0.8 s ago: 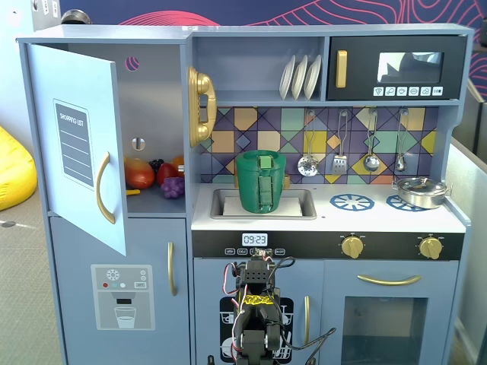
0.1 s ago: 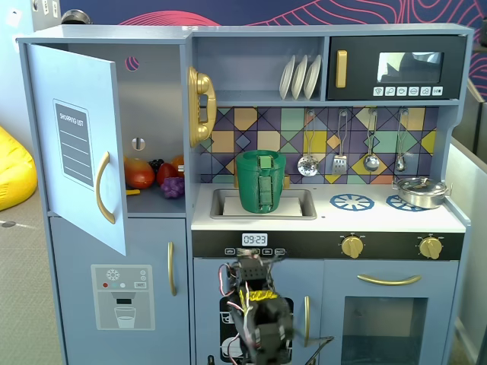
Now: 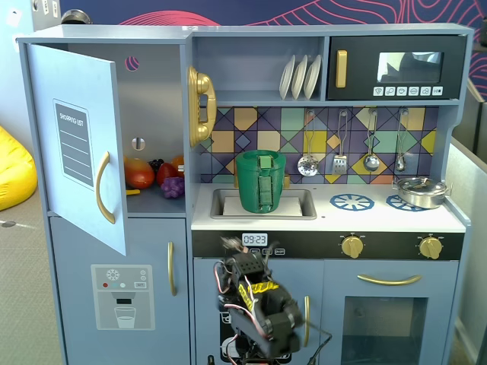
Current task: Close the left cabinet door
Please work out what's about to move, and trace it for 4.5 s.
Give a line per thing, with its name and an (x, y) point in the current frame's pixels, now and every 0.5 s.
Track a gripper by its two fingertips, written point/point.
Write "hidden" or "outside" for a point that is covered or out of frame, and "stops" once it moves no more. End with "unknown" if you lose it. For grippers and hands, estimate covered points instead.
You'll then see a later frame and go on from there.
blue cabinet door with shopping list: (79, 142) (79, 142) (79, 142) (79, 142) (91, 137) (105, 131) (109, 128) stops
black robot gripper: (228, 257)/(228, 268) (140, 270)/(137, 282) (93, 276)/(90, 287) (64, 255)/(60, 266) (90, 226)/(84, 235) (129, 197)/(122, 205) (138, 191)/(129, 198) (190, 194)/(188, 205) (239, 233)/(239, 245) (258, 260)/(257, 271)

